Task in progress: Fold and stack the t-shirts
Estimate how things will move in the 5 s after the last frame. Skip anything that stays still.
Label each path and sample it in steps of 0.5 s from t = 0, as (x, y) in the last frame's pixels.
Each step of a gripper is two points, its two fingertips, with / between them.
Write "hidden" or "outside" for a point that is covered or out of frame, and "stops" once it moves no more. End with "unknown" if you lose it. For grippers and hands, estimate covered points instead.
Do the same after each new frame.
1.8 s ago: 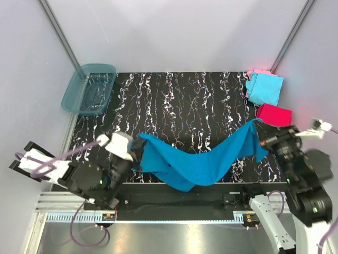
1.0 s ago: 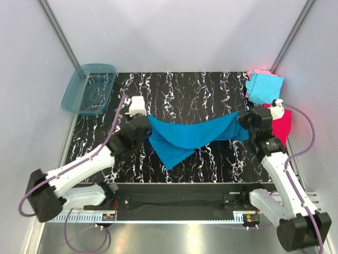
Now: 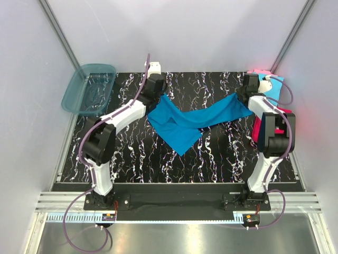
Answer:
robot's left gripper: (156, 86)/(156, 86) (146, 78)/(159, 77) (161, 122)/(173, 123) (167, 147)/(178, 148) (175, 152)/(185, 152) (186, 151)/(186, 151) (175, 152)/(175, 152) (161, 162)/(172, 161) (174, 163)/(185, 162) (183, 158)/(190, 155) (184, 151)/(190, 148)
robot's right gripper: (240, 92)/(240, 92) (234, 71)/(241, 83) (237, 83)/(244, 94) (235, 104)/(242, 114) (234, 106)/(242, 116) (235, 105)/(242, 116) (235, 106)/(241, 116) (235, 106)/(241, 116) (235, 106)/(241, 116) stops

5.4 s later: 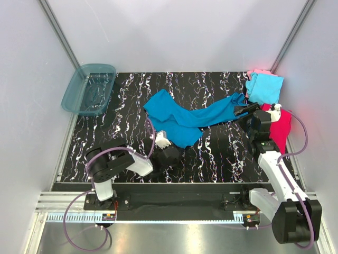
robot's left gripper: (184, 150)/(185, 150) (176, 156)/(184, 152) (182, 149)/(186, 147) (177, 151)/(177, 151) (163, 155)/(163, 155) (165, 157)/(174, 154) (182, 152)/(186, 150) (182, 153)/(182, 153) (168, 158)/(169, 157) (169, 158)/(177, 155) (181, 149)/(189, 145)

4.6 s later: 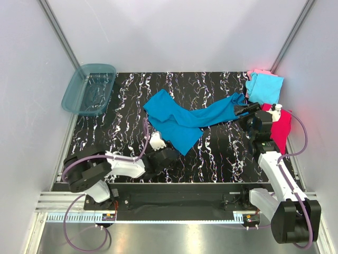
blue t-shirt: (190, 118) (190, 118) (189, 120) (181, 129) (174, 138) stops
robot's left gripper: (171, 155)/(180, 152) (184, 147)/(188, 145) (184, 148)/(184, 148) (161, 157)/(161, 157) (141, 161)/(141, 161) (144, 162)/(144, 162) stops
robot's right gripper: (236, 105)/(241, 115) (236, 105)/(241, 115) (236, 105)/(241, 115) (235, 106)/(240, 116) (228, 119)/(232, 129) (222, 134)/(228, 144) (222, 138)/(228, 148) (222, 137)/(227, 146) (222, 139)/(228, 148) (221, 138)/(226, 146) (221, 134)/(227, 143)

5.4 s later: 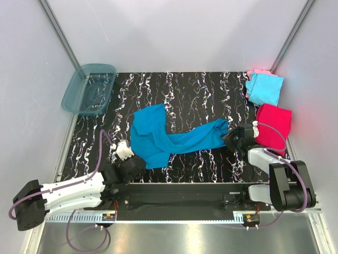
blue t-shirt: (173, 139) (176, 138) (181, 135) (188, 127) (187, 122) (183, 119) (180, 122) (177, 125) stops
robot's left gripper: (144, 162)/(144, 162) (144, 163)/(144, 163) (148, 164)/(148, 164) (150, 166)/(150, 166) (150, 167)/(150, 167) (150, 168)/(150, 168) (146, 168)/(153, 165) (144, 167)/(150, 165) (139, 170)/(148, 167) (142, 168)/(151, 164) (146, 167)/(149, 166)
robot's right gripper: (221, 136)/(224, 140) (223, 134)/(223, 134) (223, 104)/(223, 104) (221, 82)/(221, 82) (237, 79)/(237, 79) (243, 68)/(243, 68) (238, 69)/(240, 80) (236, 90)/(240, 100) (236, 117)/(240, 127) (231, 126)/(234, 136) (230, 116)/(232, 126)

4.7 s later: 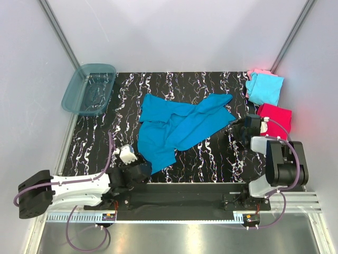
blue t-shirt: (177, 126) (177, 126) (177, 126) (176, 127) (175, 128) (175, 129) (179, 132) (182, 137) (183, 140) stops
robot's left gripper: (144, 168)/(151, 164) (147, 168)/(148, 167) (146, 169)/(146, 169) (144, 169)/(144, 169) (140, 167)/(140, 167) (139, 167)/(139, 167) (136, 164)/(136, 164) (134, 162)/(134, 162) (131, 166)/(140, 162) (143, 154)/(154, 151) (145, 153)/(154, 150)
robot's right gripper: (230, 122)/(233, 132) (231, 114)/(233, 124) (238, 111)/(239, 120) (235, 112)/(237, 120) (233, 114)/(234, 120) (234, 121)/(234, 121) (244, 129)/(244, 129) (248, 142)/(248, 142) (245, 137)/(248, 146) (236, 137)/(239, 145) (232, 138)/(235, 143)

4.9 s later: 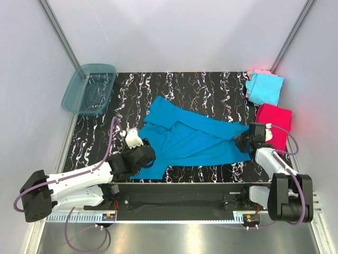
blue t-shirt: (183, 140) (183, 140) (183, 140) (183, 140) (183, 140) (184, 139) (190, 136) stops
robot's left gripper: (145, 153)/(154, 150) (145, 153)/(153, 150) (144, 154)/(151, 152) (145, 154)/(150, 153) (144, 155)/(149, 154) (141, 157)/(146, 156) (141, 157)/(146, 155) (146, 134)/(155, 130) (169, 123)/(176, 120) (167, 129)/(173, 126) (169, 128)/(175, 124)
robot's right gripper: (233, 138)/(236, 143) (232, 138)/(232, 138) (232, 134)/(232, 135) (231, 130)/(234, 137) (234, 132)/(234, 133) (236, 119)/(236, 119) (238, 90)/(238, 90) (232, 93)/(232, 93) stops

